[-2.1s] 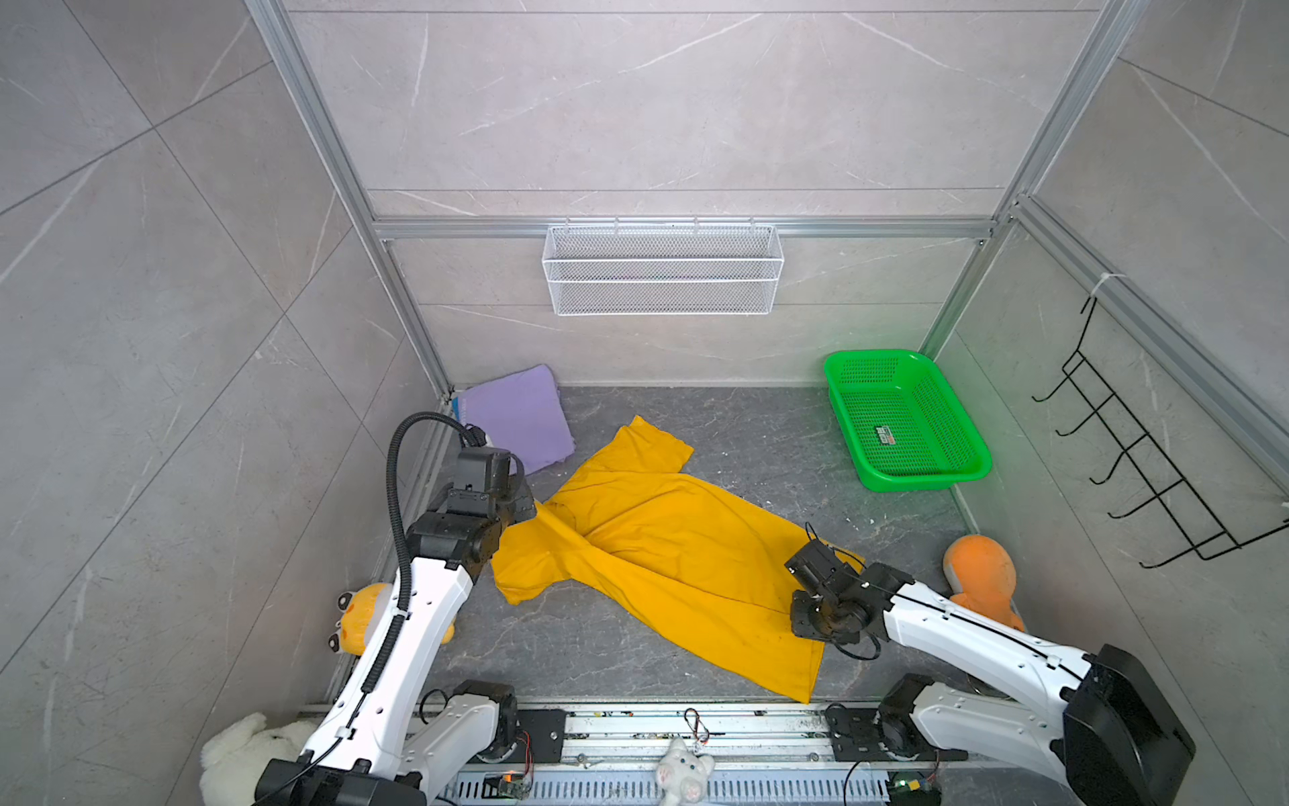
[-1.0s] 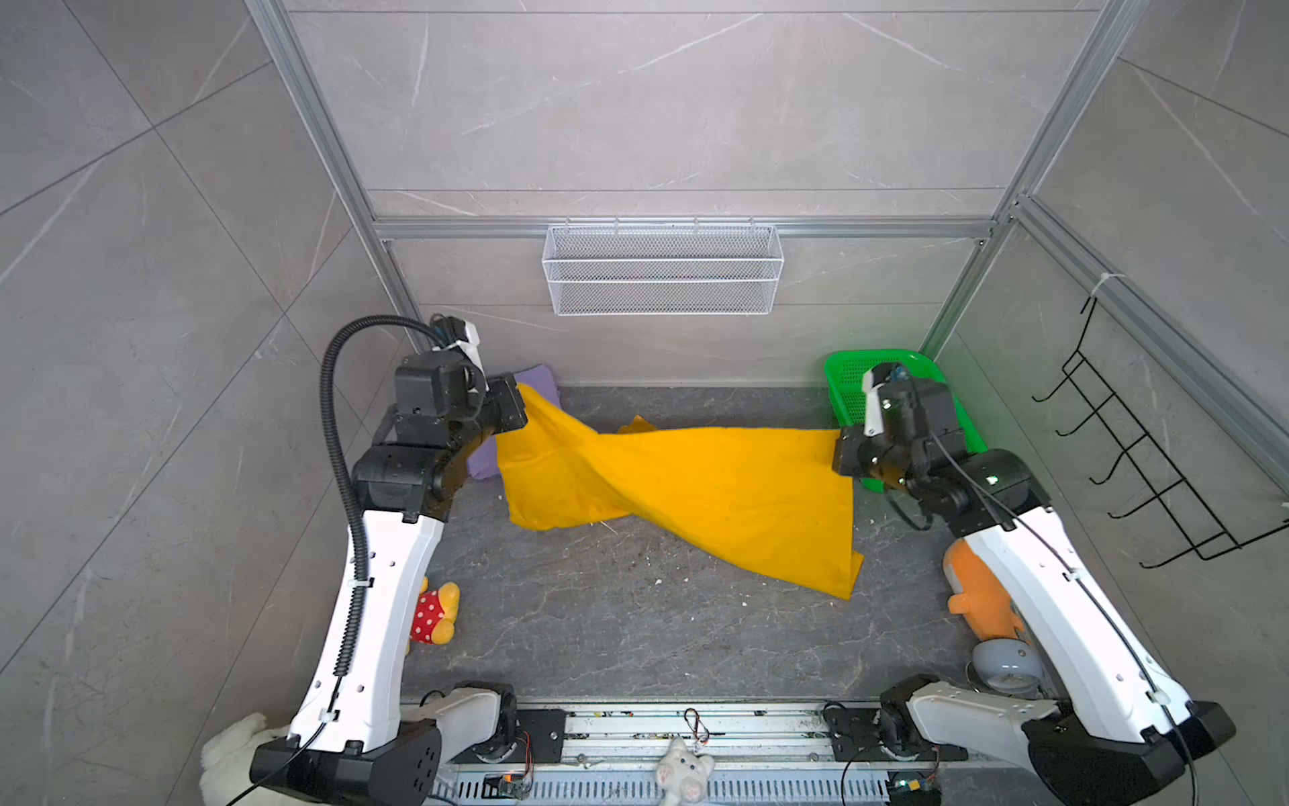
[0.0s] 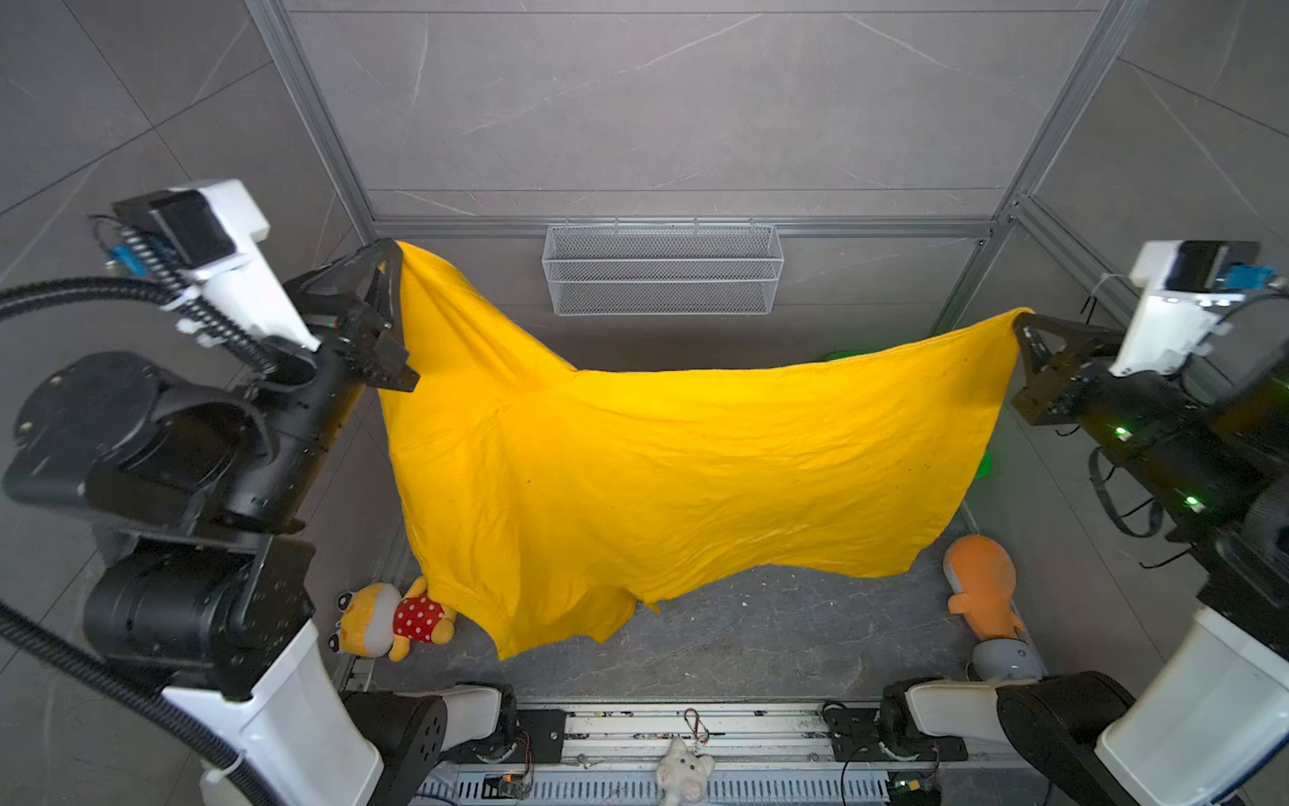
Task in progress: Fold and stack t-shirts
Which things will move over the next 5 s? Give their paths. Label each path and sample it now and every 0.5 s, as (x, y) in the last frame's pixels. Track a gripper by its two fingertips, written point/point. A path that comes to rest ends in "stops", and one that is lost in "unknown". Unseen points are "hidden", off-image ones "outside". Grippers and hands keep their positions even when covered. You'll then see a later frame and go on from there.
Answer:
yellow t-shirt: (675, 461) (701, 393) (723, 337) (689, 469) (696, 502) (696, 507) (690, 500) (683, 491) (682, 483) (688, 480) (696, 488)
left gripper: (393, 240)/(399, 246) (411, 222)/(418, 228) (438, 224)/(443, 230) (568, 498)/(570, 504) (589, 515)/(591, 521) (606, 519)/(608, 525) (604, 529)/(606, 535) (616, 507)/(618, 513) (608, 480)/(610, 487) (580, 475)/(582, 481) (563, 517)/(565, 523)
right gripper: (1025, 312)/(1019, 318) (1012, 298)/(1006, 304) (990, 299)/(984, 305) (854, 522)/(852, 528) (838, 534)/(836, 540) (808, 532)/(806, 538) (789, 497)/(787, 503) (770, 460)/(768, 466) (789, 462)/(787, 468) (842, 503)/(840, 509) (864, 543)/(862, 549)

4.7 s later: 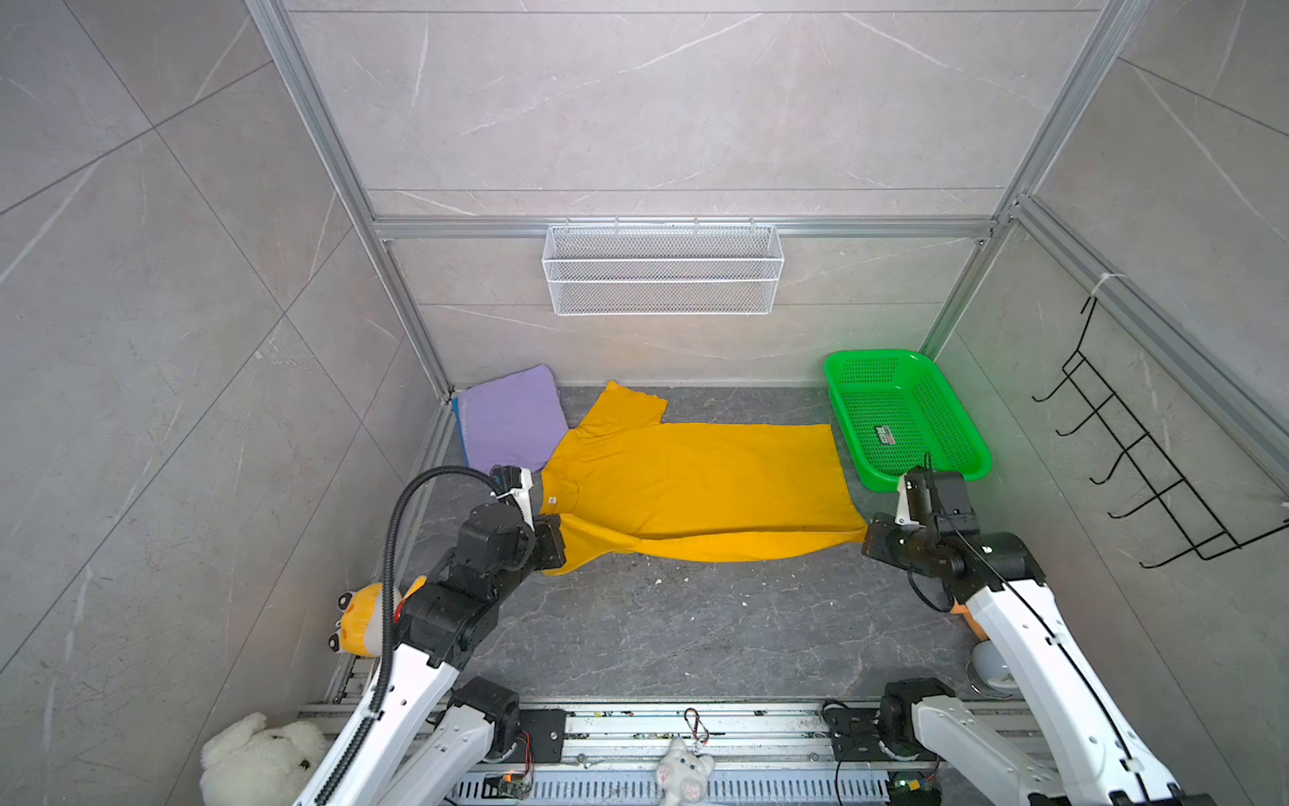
left gripper: (558, 516)/(560, 522) (568, 518)/(570, 524) (584, 500)/(587, 506) (607, 466)/(608, 472) (615, 460)/(615, 466) (610, 455)/(610, 461) (605, 451)/(605, 457) (604, 445)/(604, 451) (604, 410)/(604, 440) (602, 473)/(610, 505) (593, 498)/(605, 530)
right gripper: (868, 532)/(866, 538) (861, 552)/(858, 558) (850, 556)/(848, 562) (840, 540)/(838, 546) (836, 530)/(834, 536) (834, 520)/(832, 526) (836, 510)/(834, 516) (837, 501)/(835, 507) (832, 467)/(823, 494) (792, 501)/(782, 531) (765, 521)/(759, 555)

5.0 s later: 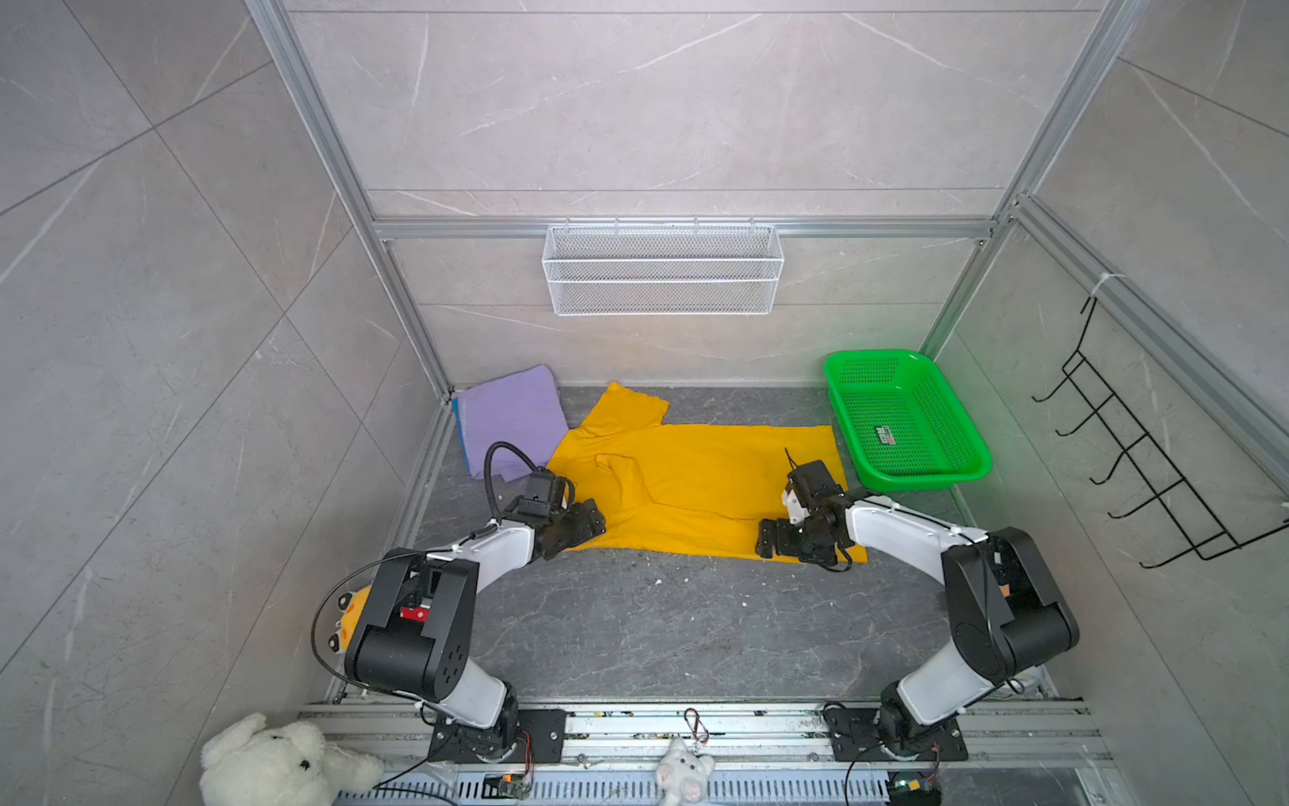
yellow t-shirt: (697, 484) (691, 498) (685, 512) (702, 531) stops
left gripper: (592, 500)/(604, 532) (595, 501)/(606, 535) (598, 502)/(608, 538) (600, 503)/(608, 538) (589, 527)/(599, 561) (595, 505)/(605, 539) (616, 438)/(624, 468) (618, 406)/(625, 431) (622, 405)/(627, 429) (632, 409)/(634, 431) (641, 423)/(641, 431)
right gripper: (763, 522)/(757, 556) (746, 520)/(742, 555) (729, 518)/(727, 554) (742, 560)/(740, 597) (727, 546)/(727, 584) (723, 513)/(723, 550) (738, 498)/(739, 534) (752, 492)/(753, 530) (761, 492)/(760, 529) (765, 492)/(763, 530) (775, 490)/(773, 526)

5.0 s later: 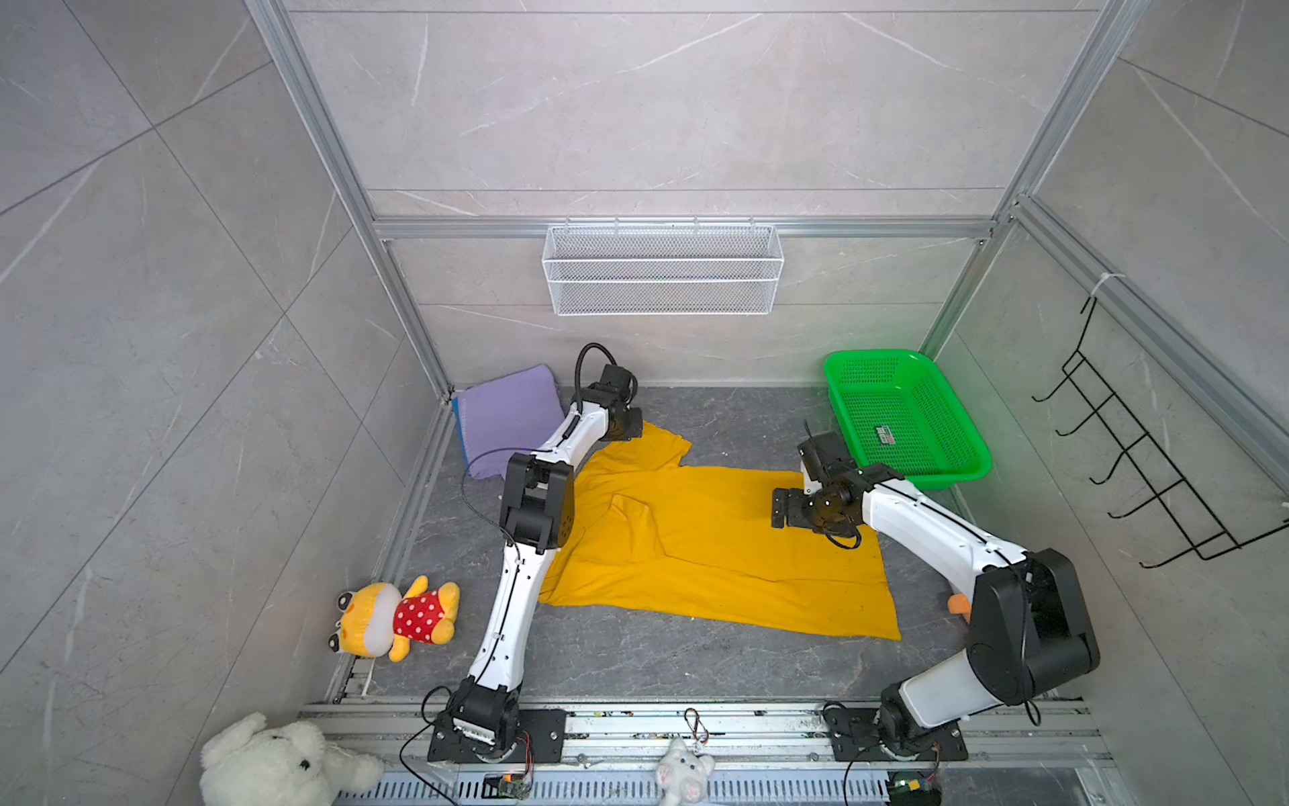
left gripper: (641, 423)/(641, 431) (584, 450)/(587, 456) (566, 460)/(570, 464) (573, 459)/(577, 463) (576, 459)/(580, 463) (583, 429)/(586, 434) (587, 418)/(589, 424) (585, 446)/(587, 452) (580, 498)/(582, 504) (580, 530)/(582, 536) (571, 558)/(573, 564)
right gripper: (775, 490)/(773, 526) (777, 461)/(773, 494) (777, 432)/(773, 462) (787, 416)/(783, 443) (794, 423)/(791, 440) (803, 427)/(802, 435) (814, 440)/(814, 446) (836, 464)/(835, 470) (849, 481)/(847, 487) (848, 514)/(846, 520) (850, 527)/(848, 533)

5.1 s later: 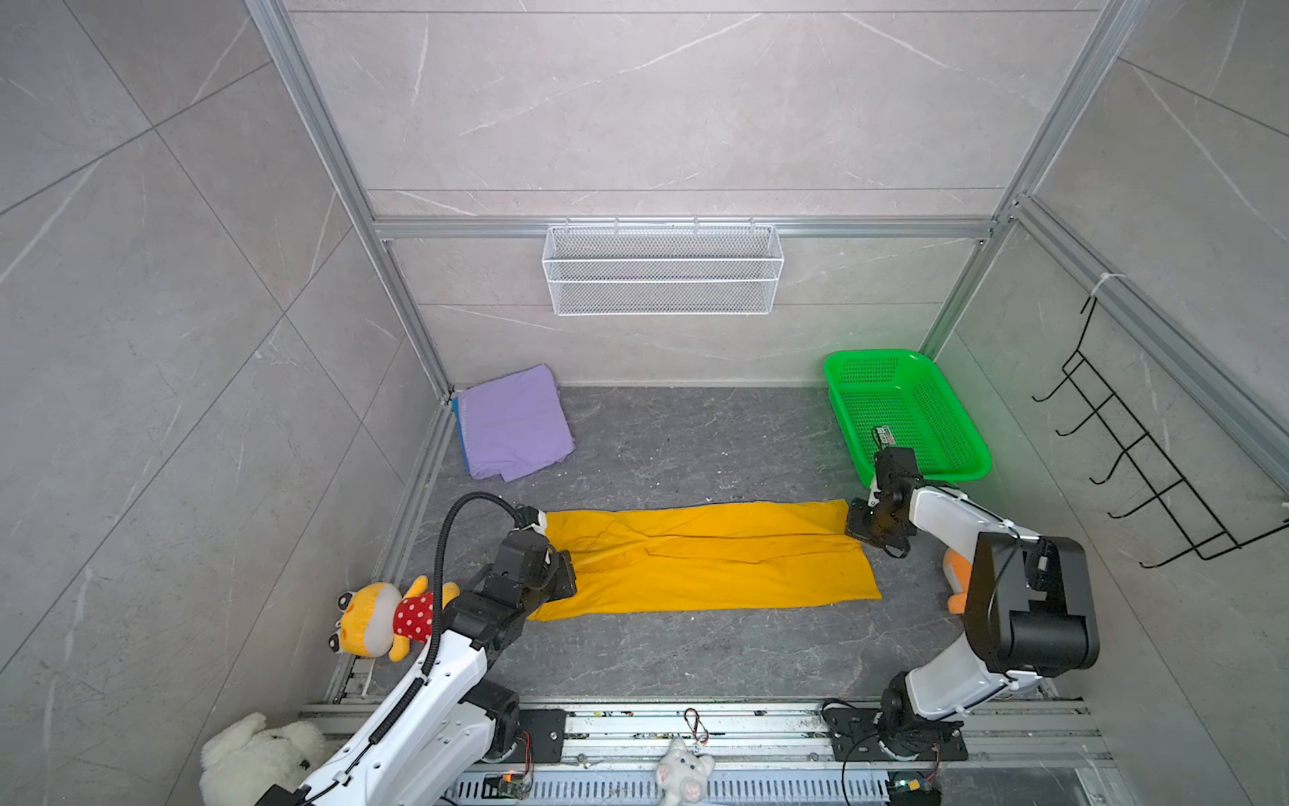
yellow t-shirt: (701, 558) (701, 558) (701, 558) (701, 558) (701, 558) (711, 562) (726, 568) (733, 562) (727, 559) (709, 550) (697, 544)
left gripper: (570, 562)/(572, 568) (570, 562)/(572, 568) (564, 555)/(570, 591) (573, 552)/(577, 592) (596, 533)/(605, 567) (632, 484)/(642, 514) (685, 436)/(695, 465) (696, 419)/(704, 446) (692, 429)/(699, 457) (701, 421)/(707, 449) (694, 432)/(699, 461)
right gripper: (850, 528)/(848, 534) (854, 515)/(848, 534) (818, 489)/(812, 521) (801, 488)/(793, 520) (790, 510)/(785, 543) (753, 562)/(755, 598) (706, 611)/(714, 653) (690, 595)/(698, 639) (704, 587)/(711, 629) (681, 606)/(688, 648) (673, 609)/(679, 653)

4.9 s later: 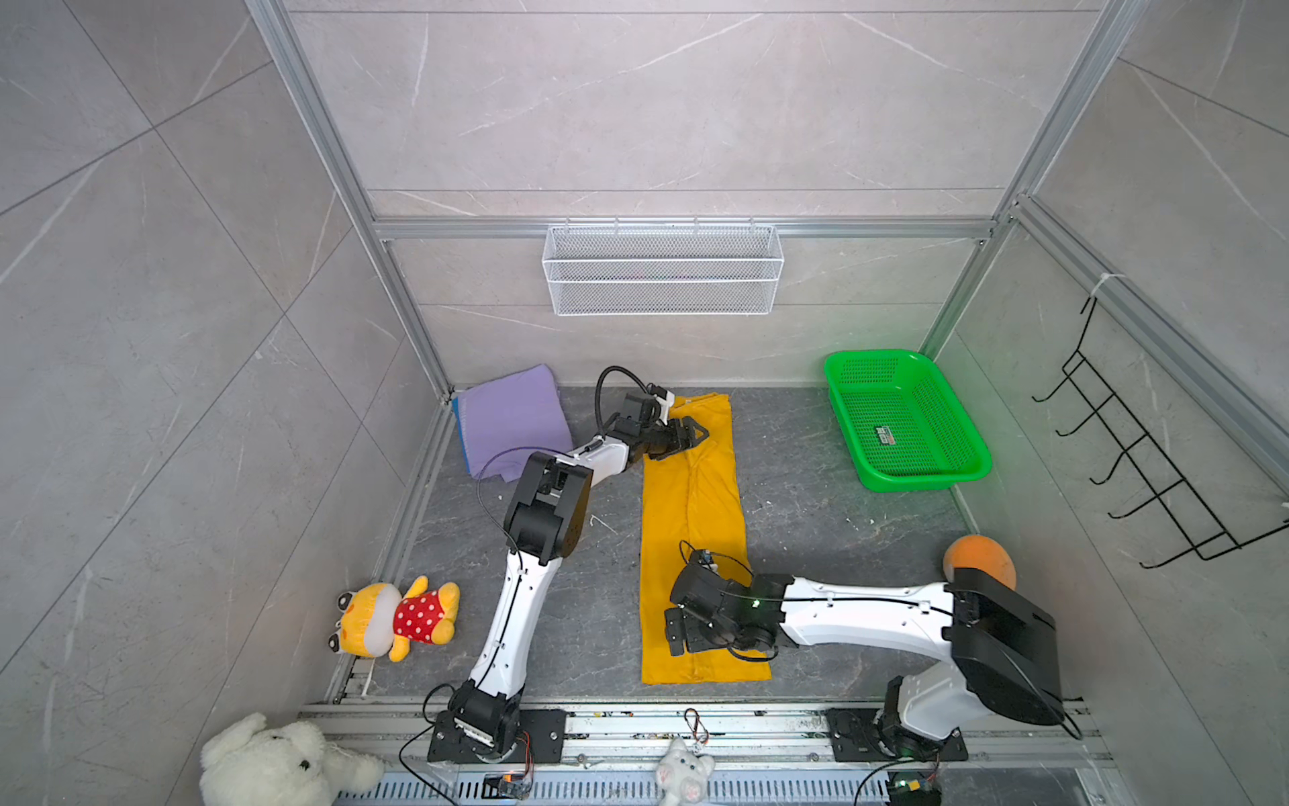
yellow t-shirt: (697, 544) (697, 544) (697, 544) (695, 544) (695, 544) (695, 544) (692, 527) (689, 505) (685, 484) (685, 477) (686, 473)
left gripper: (695, 417)/(701, 445) (685, 528)/(687, 562) (674, 619)/(672, 657) (651, 649)/(647, 679) (648, 658)/(642, 683) (644, 665)/(641, 678) (645, 616)/(644, 625) (648, 552)/(648, 560) (652, 488)/(652, 495) (650, 464)/(650, 470) (648, 456)/(648, 462)
right gripper: (667, 611)/(673, 655) (717, 600)/(719, 642) (754, 611)/(754, 651) (755, 636)/(755, 669) (760, 650)/(760, 679) (763, 659)/(765, 675) (753, 621)/(754, 631) (740, 570)/(740, 579) (728, 520)/(726, 526) (720, 493)/(718, 499) (725, 478)/(723, 484)

